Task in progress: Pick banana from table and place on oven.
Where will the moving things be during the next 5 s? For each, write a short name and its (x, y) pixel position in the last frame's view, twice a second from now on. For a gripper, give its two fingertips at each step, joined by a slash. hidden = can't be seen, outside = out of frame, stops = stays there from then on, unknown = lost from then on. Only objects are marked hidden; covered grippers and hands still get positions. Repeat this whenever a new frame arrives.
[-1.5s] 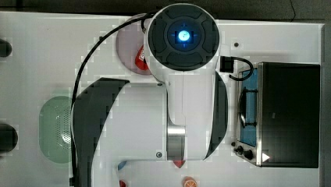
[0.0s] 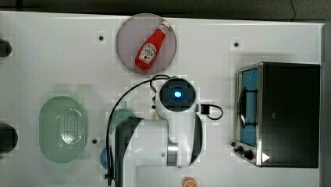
peeled yellow banana: (163, 106) hidden hidden hidden hidden hidden (188, 96) (224, 104) (278, 112) (314, 108) (304, 106)
gripper: (181, 126)/(164, 107) (177, 115)/(161, 99) (169, 128)/(154, 114) (168, 124)/(160, 115) (166, 121)/(160, 114) (168, 114)/(161, 107) (178, 127)/(166, 115) (218, 131)/(209, 120) (283, 136)/(274, 127) (321, 130)/(311, 124) (325, 126)/(302, 115)

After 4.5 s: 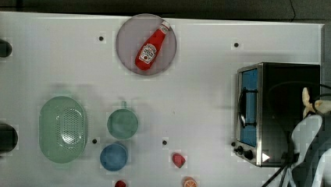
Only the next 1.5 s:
peeled yellow banana: (314, 108) (304, 106) (295, 104) (289, 103)
gripper: (320, 131)/(310, 124) (325, 126)/(303, 115) (322, 124)/(293, 111) (294, 129)/(261, 108)

